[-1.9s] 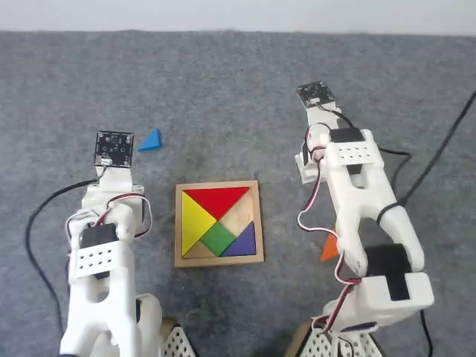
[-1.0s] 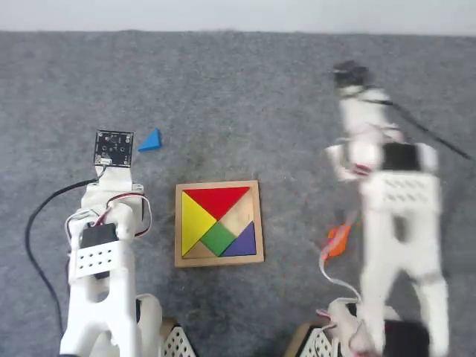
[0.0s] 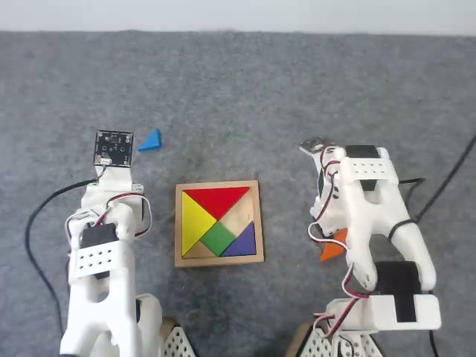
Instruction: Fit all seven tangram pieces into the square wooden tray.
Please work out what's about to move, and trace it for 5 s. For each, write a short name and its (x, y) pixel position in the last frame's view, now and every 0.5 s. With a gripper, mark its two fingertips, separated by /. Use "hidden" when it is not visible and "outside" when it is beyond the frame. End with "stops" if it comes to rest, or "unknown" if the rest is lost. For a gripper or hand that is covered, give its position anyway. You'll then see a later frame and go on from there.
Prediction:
orange parallelogram tangram piece: (336, 242) (335, 243) (334, 245) (336, 246) (343, 245) (351, 225) (320, 214) (276, 213) (257, 211) (249, 209) (245, 211)
right gripper: (330, 235)/(347, 227) (327, 239)/(347, 232) (324, 244)/(347, 237) (324, 247)/(347, 241) (329, 242)/(354, 236) (341, 222)/(361, 216) (311, 212)/(329, 206) (265, 213)/(282, 206) (245, 213)/(263, 207) (238, 212)/(257, 207) (246, 198)/(263, 192)

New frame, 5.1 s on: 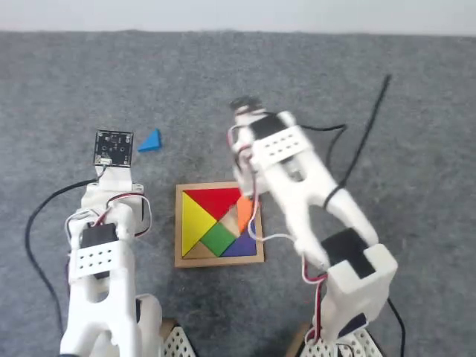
right gripper: (248, 195)/(264, 189) (234, 216)/(247, 207) (249, 210)/(259, 202) (245, 215)/(254, 207) (241, 220)/(250, 212) (241, 222)/(249, 214) (241, 224)/(249, 216) (231, 228)/(238, 219) (231, 223)/(239, 214) (237, 215)/(245, 207) (234, 231)/(240, 222)

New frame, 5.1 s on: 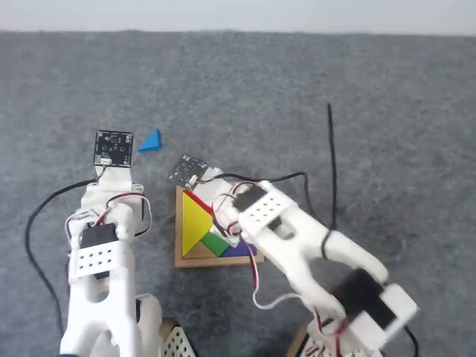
left gripper: (112, 184)/(122, 184) (112, 184)/(122, 184) (112, 184)/(122, 184) (112, 184)/(122, 184) (112, 184)/(122, 184) (112, 184)/(122, 184) (112, 184)/(122, 184) (112, 184)/(122, 184) (112, 184)/(122, 184) (109, 175)/(121, 176) (111, 157)/(126, 161)
right gripper: (232, 237)/(239, 228) (233, 231)/(239, 222) (239, 213)/(247, 205) (250, 214)/(257, 207) (234, 237)/(240, 228) (237, 224)/(243, 215) (238, 218)/(245, 210) (256, 204)/(263, 196) (290, 178)/(304, 173) (303, 167)/(326, 163) (293, 171)/(316, 164)

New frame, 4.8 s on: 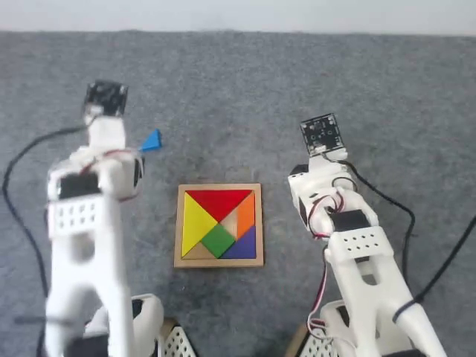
left gripper: (106, 161)/(119, 162) (118, 153)/(136, 160) (130, 145)/(152, 157) (138, 139)/(161, 153) (139, 135)/(157, 147) (142, 132)/(164, 141) (144, 133)/(171, 137) (145, 135)/(173, 136) (145, 137)/(174, 137) (145, 138)/(173, 137) (145, 135)/(169, 133)

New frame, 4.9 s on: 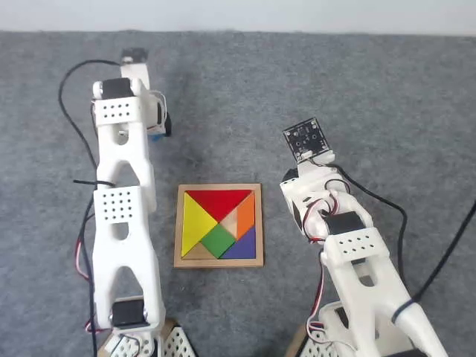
small blue triangle tangram piece: (154, 134) (157, 132) (156, 132) (155, 129) (163, 130) (169, 133) (170, 133) (172, 133) (167, 135) hidden (161, 128)
left gripper: (144, 137)/(168, 136) (146, 126)/(171, 120) (146, 134)/(166, 132) (142, 128)/(158, 121) (149, 128)/(163, 118) (157, 133)/(173, 126) (161, 134)/(178, 131) (164, 136)/(183, 136) (160, 135)/(185, 140) (155, 133)/(185, 137) (151, 122)/(175, 123)

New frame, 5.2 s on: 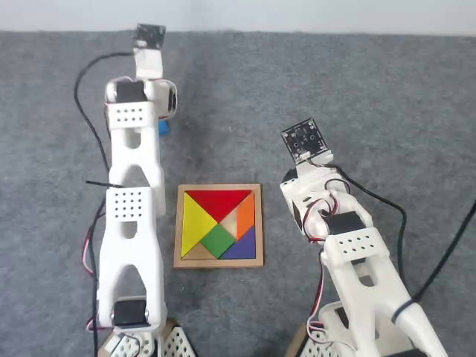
small blue triangle tangram piece: (161, 128) (157, 145) (139, 170) hidden (141, 180) stops
left gripper: (150, 114)/(168, 115) (149, 137)/(161, 140) (141, 152)/(158, 162) (131, 172)/(152, 185) (109, 188)/(140, 192) (115, 196)/(152, 181) (118, 196)/(155, 177) (118, 193)/(154, 174) (121, 193)/(154, 175) (125, 191)/(154, 177) (130, 189)/(153, 178)

